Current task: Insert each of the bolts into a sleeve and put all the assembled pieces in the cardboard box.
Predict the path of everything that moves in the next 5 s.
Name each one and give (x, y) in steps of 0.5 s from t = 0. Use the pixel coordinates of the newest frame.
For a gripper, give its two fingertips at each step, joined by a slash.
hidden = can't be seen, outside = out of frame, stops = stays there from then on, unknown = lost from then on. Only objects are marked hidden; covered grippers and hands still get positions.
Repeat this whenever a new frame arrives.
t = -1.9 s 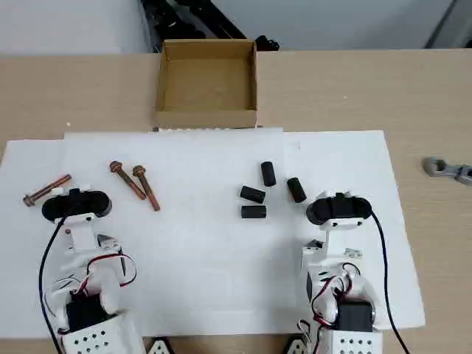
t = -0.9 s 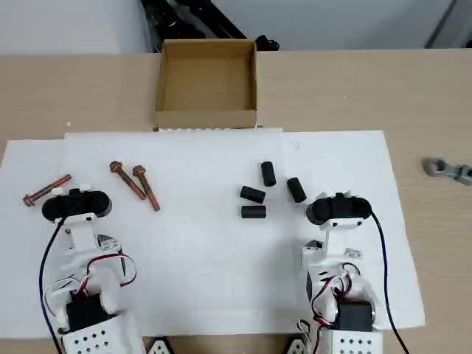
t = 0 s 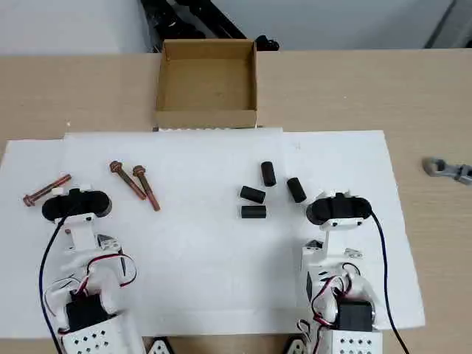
left gripper: (84, 204)/(91, 203) (84, 204)/(91, 203) (84, 204)/(91, 203) (82, 204)/(90, 202) (78, 202)/(85, 200) (74, 200)/(81, 199) (70, 197)/(77, 196) (67, 192)/(75, 191) (67, 187)/(75, 185) (66, 182)/(75, 180) (65, 181)/(79, 177)
right gripper: (322, 212)/(330, 212) (322, 212)/(330, 212) (322, 212)/(330, 212) (322, 212)/(330, 212) (322, 210)/(330, 210) (324, 209)/(331, 209) (326, 208)/(333, 208) (324, 204)/(331, 204) (318, 199)/(327, 199) (313, 194)/(322, 194) (310, 206)/(320, 204)

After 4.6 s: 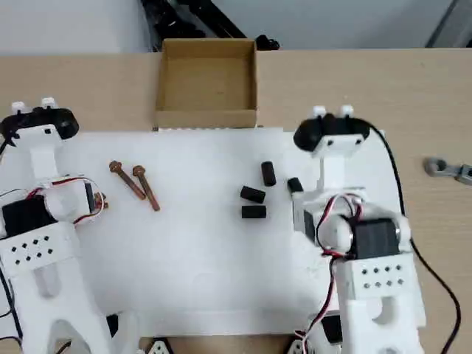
copper flange bolt: (127, 180) (127, 180) (127, 180) (127, 180) (127, 180) (126, 181) (120, 163) (114, 145) (110, 139) stops
left gripper: (66, 181)/(75, 178) (65, 181)/(80, 176) (85, 184)/(108, 173) (105, 187)/(136, 170) (108, 189)/(129, 175) (112, 191)/(127, 178) (109, 169)/(123, 161) (107, 147)/(119, 143) (104, 140)/(117, 137) stops
right gripper: (312, 193)/(321, 192) (310, 209)/(320, 206) (291, 207)/(302, 203) (271, 204)/(283, 199) (271, 206)/(283, 201) (271, 206)/(283, 201) (276, 201)/(293, 194) (280, 195)/(303, 188) stops

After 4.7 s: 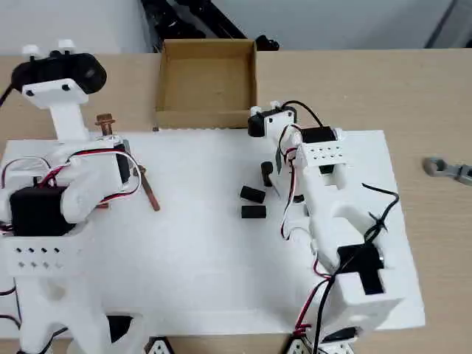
copper flange bolt: (109, 140) (111, 143) (112, 146) (113, 146) (113, 141) (115, 136) (169, 121) (226, 110) (237, 105) (258, 113) (266, 123)
black sleeve: (296, 190) (296, 189) (295, 188) (299, 162) (305, 136) (301, 166) (283, 179) (266, 178) (261, 175) hidden hidden
left gripper: (103, 141)/(116, 138) (105, 144)/(118, 141) (107, 146)/(119, 143) (107, 146)/(119, 143) (107, 141)/(120, 138) (109, 137)/(122, 134) (164, 121)/(177, 123) (219, 109)/(236, 112) (229, 104)/(249, 106) (251, 113)/(271, 117) (260, 122)/(279, 126)
right gripper: (280, 195)/(306, 186) (285, 192)/(305, 185) (287, 188)/(303, 183) (291, 164)/(306, 159) (296, 140)/(313, 136) (290, 167)/(310, 163) (272, 179)/(292, 174) (254, 179)/(275, 172) (249, 175)/(271, 169) stops

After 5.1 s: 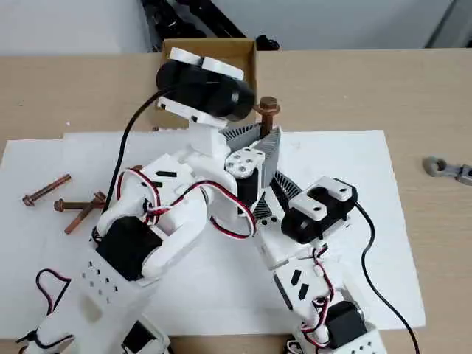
copper flange bolt: (266, 125) (274, 127) (269, 126) (263, 129) (259, 139) (259, 158) (258, 169) (257, 162) hidden (234, 86) (235, 91)
black sleeve: hidden hidden hidden hidden hidden hidden (257, 171) (250, 138) (237, 79) (234, 75) (234, 92)
left gripper: (260, 124)/(279, 128) (268, 124)/(285, 128) (263, 124)/(280, 128) (258, 126)/(274, 130) (254, 135)/(270, 139) (252, 150)/(273, 159) (232, 154)/(254, 166) (182, 143)/(192, 147) (126, 153)/(135, 155) (100, 175)/(109, 175) (87, 183)/(107, 182)
right gripper: (249, 174)/(271, 168) (250, 174)/(271, 168) (249, 175)/(270, 169) (247, 176)/(269, 170) (247, 175)/(268, 169) (248, 175)/(269, 169) (247, 170)/(268, 164) (239, 137)/(260, 132) (226, 81)/(244, 76) (226, 78)/(242, 75) (225, 85)/(244, 84)

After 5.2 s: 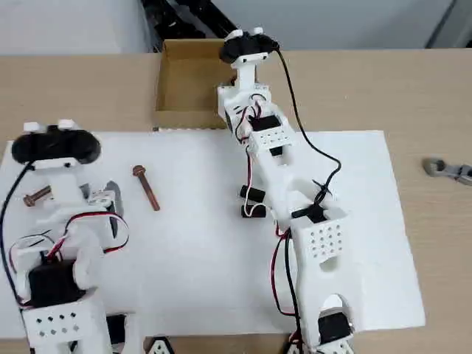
copper flange bolt: (147, 187) (147, 187) (148, 187) (149, 187) (151, 186) (150, 177) (147, 162) (136, 147) (127, 157) (119, 158) (118, 155)
left gripper: (85, 184)/(112, 182) (97, 170)/(130, 156) (113, 173)/(145, 160) (131, 182)/(159, 171) (139, 185)/(165, 175) (139, 173)/(160, 166) (137, 154)/(151, 150) (127, 137)/(140, 134) (118, 145)/(131, 142) (111, 150)/(124, 147) (111, 150)/(124, 147)
right gripper: (225, 85)/(246, 83) (253, 81)/(272, 78) (280, 116)/(298, 114) (306, 161)/(323, 160) (315, 192)/(332, 192) (303, 201)/(319, 199) (284, 199)/(300, 196) (266, 171)/(286, 166) (260, 168)/(282, 165) (254, 170)/(278, 167) (255, 172)/(275, 169)

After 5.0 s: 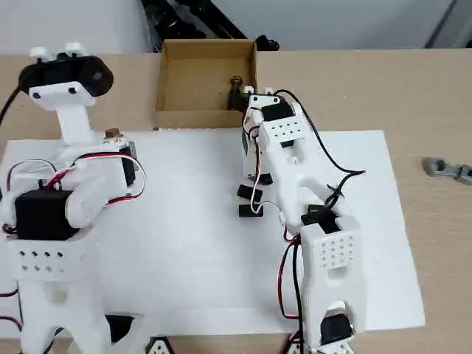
copper flange bolt: (118, 155) (118, 155) (117, 152) (116, 139) (121, 129) (160, 110) (208, 104) (230, 109) (233, 111) (243, 121) (249, 128)
black sleeve: (265, 173) (267, 172) (269, 153) (281, 129) (299, 169) (288, 185) (266, 179) (255, 175) stops
left gripper: (111, 150)/(124, 147) (111, 150)/(124, 147) (110, 145)/(123, 142) (106, 132)/(121, 129) (110, 120)/(128, 117) (152, 101)/(173, 101) (200, 95)/(223, 96) (222, 99)/(245, 99) (225, 98)/(249, 99) (235, 107)/(258, 110) (241, 114)/(264, 118)
right gripper: (254, 173)/(275, 169) (259, 171)/(275, 168) (261, 151)/(277, 149) (273, 133)/(290, 130) (288, 175)/(308, 169) (276, 188)/(298, 182) (254, 181)/(277, 174) (243, 177)/(265, 169) stops

